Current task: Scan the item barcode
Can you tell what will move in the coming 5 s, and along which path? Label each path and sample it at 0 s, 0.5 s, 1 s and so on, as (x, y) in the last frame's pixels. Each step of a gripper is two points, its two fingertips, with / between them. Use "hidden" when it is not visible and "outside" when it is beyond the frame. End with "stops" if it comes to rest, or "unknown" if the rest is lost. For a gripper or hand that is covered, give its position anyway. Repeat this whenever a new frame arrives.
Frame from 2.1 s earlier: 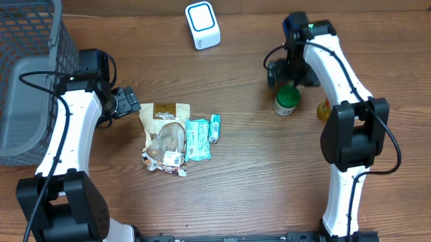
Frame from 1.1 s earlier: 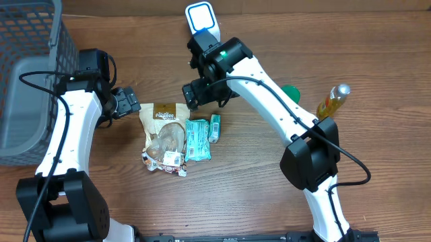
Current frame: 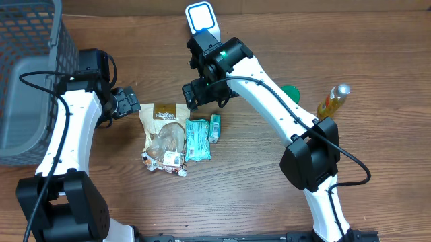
robot's right gripper: (196, 106)/(224, 96) (196, 106)/(224, 96) (196, 106)/(224, 96) (196, 106)/(224, 96) (196, 106)/(224, 96) (196, 106)/(224, 96) (196, 106)/(224, 96) (196, 106)/(224, 96) (200, 99)/(229, 90) (222, 93)/(252, 89) (224, 98)/(253, 94)

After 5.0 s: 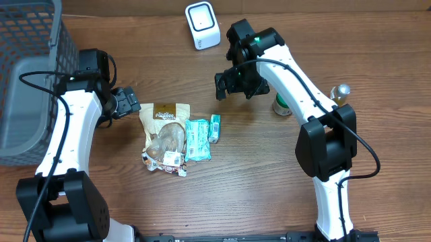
small teal tissue pack: (214, 128) (214, 128) (214, 128) (214, 128) (214, 128) (214, 128) (214, 128) (214, 128) (218, 130) (226, 124) (236, 117)
robot's right gripper: (224, 98)/(253, 94) (223, 100)/(249, 98) (219, 101)/(241, 99) (211, 126)/(233, 125) (203, 128)/(232, 126) (208, 127)/(226, 126) (208, 127)/(226, 126) (211, 125)/(225, 124) (220, 124)/(224, 124) (242, 110)/(247, 110) (236, 109)/(252, 108)

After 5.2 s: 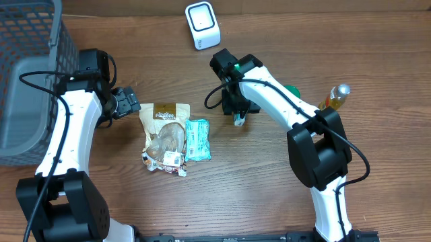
small teal tissue pack: (240, 114) (230, 110) (220, 106) (219, 105) (220, 103) (219, 104) (218, 105) (218, 106) (225, 109) (230, 116) (227, 123)
robot's right gripper: (237, 111)/(253, 110) (226, 115)/(241, 115) (212, 112)/(227, 111) (222, 108)/(235, 109) (229, 98)/(241, 104) (225, 99)/(236, 106) (226, 102)/(234, 108) (226, 103)/(230, 107) (231, 106)/(231, 106) (244, 114)/(245, 114) (228, 121)/(239, 118)

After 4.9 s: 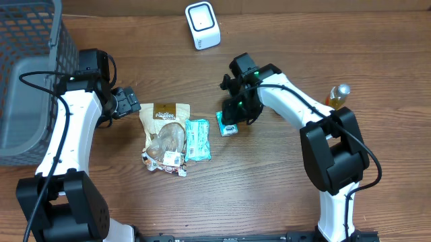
small teal tissue pack: (227, 123) (227, 123) (227, 123) (227, 124) (227, 119) (227, 104) (229, 107) (234, 118) (240, 119) (238, 119) (238, 74)
robot's right gripper: (229, 121)/(238, 118) (234, 121)/(243, 119) (235, 119)/(241, 119) (234, 120)/(236, 120) (228, 117)/(228, 117) (232, 104)/(232, 104) (233, 103)/(233, 103) (241, 116)/(241, 116) (247, 116)/(247, 116) (244, 116)/(244, 116) (241, 80)/(241, 80)

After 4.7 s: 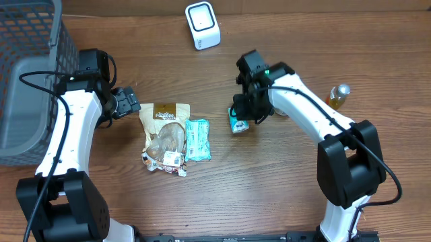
small teal tissue pack: (238, 120) (238, 33) hidden hidden hidden hidden hidden (234, 71) (248, 92) (260, 118) (263, 128)
robot's right gripper: (245, 116)/(245, 116) (245, 35)/(245, 35) outside outside (213, 7)/(213, 7) (213, 22)/(213, 22) (214, 24)/(214, 24) (227, 31)/(227, 31) (260, 90)/(260, 90) (267, 120)/(267, 120) (266, 124)/(272, 123)

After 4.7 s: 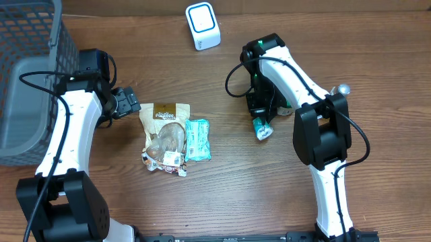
small teal tissue pack: (262, 127) (263, 128) (265, 130) (265, 130) (264, 130) (267, 129) (272, 128) (277, 126) stops
robot's right gripper: (269, 123)/(269, 123) (263, 121)/(274, 120) (248, 123)/(259, 121) (236, 133)/(246, 130) (234, 134)/(243, 131) (246, 144)/(255, 141) (261, 136)/(270, 134) (258, 135)/(268, 133) (252, 135)/(264, 134) (251, 134)/(263, 132) (236, 95)/(247, 94)

